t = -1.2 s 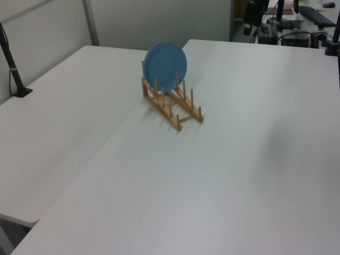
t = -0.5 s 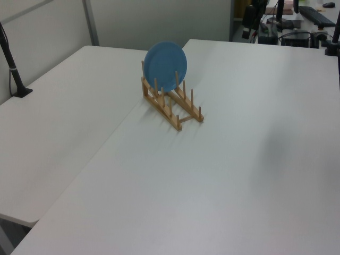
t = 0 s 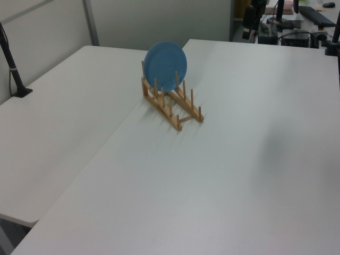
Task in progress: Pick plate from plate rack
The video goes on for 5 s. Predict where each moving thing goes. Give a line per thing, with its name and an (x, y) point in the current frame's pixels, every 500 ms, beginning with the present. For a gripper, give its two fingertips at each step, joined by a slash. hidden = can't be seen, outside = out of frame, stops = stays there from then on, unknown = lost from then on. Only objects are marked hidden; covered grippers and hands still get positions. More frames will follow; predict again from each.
blue plate: (166, 67) (166, 67) (166, 67) (166, 67) (166, 67) (166, 67) (163, 63) (161, 53) (170, 46) (212, 59) (252, 83)
wooden plate rack: (170, 99) (170, 99) (170, 99) (170, 99) (170, 99) (170, 99) (164, 98) (158, 96) stops
gripper: (254, 30)/(246, 39) (253, 27)/(251, 37) (216, 23)/(211, 34) (197, 31)/(187, 39) (188, 47)/(179, 55) (183, 50)/(178, 55) (179, 54)/(178, 54) (178, 48)/(177, 48) (186, 38)/(185, 39) (227, 47)/(226, 48) (262, 68)/(262, 68)

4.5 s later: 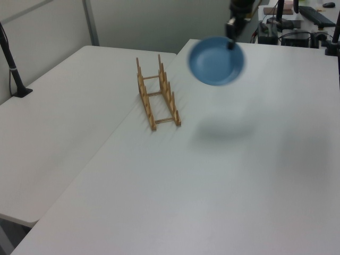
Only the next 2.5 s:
blue plate: (216, 61) (255, 85) (256, 108) (257, 118) (257, 122) (257, 122)
gripper: (231, 49)/(230, 49) (263, 70)/(263, 70) (261, 94)/(261, 95) (262, 105)/(262, 106) (252, 80)/(247, 84) (256, 32)/(245, 33)

